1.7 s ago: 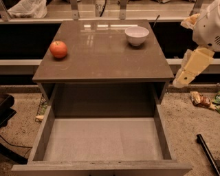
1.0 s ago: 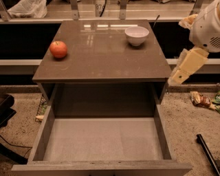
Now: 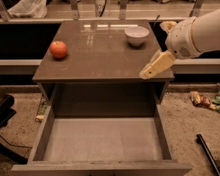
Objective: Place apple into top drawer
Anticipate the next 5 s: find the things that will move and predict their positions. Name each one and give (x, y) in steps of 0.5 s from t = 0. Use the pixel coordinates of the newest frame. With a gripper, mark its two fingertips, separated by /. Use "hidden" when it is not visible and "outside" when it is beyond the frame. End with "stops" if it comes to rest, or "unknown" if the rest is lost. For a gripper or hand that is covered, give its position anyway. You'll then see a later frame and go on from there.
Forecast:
robot gripper: (142, 76)/(161, 25) (115, 70)/(132, 25) (92, 70)/(107, 30) (73, 68)/(88, 33) (62, 61)/(79, 32) (59, 60)/(76, 31) (51, 57)/(69, 30) (47, 56)/(67, 32) (50, 58)/(67, 38) (53, 57)/(64, 44) (52, 55)/(62, 43)

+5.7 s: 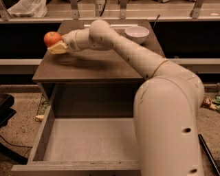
red apple: (53, 40) (62, 31) (84, 33) (105, 62) (127, 91) (123, 95) (112, 111) (95, 121) (79, 128) (78, 128) (77, 129)
robot gripper: (49, 49)/(59, 37) (57, 42)/(68, 28) (79, 46)/(91, 30) (101, 75)/(112, 58) (122, 103)/(134, 86) (118, 107)/(130, 89) (108, 123)/(119, 104) (92, 134)/(100, 113) (77, 140)/(84, 118) (76, 141)/(83, 119) (75, 141)/(81, 120)

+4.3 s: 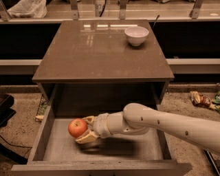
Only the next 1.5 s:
red apple: (78, 128) (77, 129) (73, 130) (70, 132)
robot gripper: (76, 140)/(83, 119) (75, 141)/(82, 119) (76, 148)/(83, 115) (77, 154)/(85, 111)

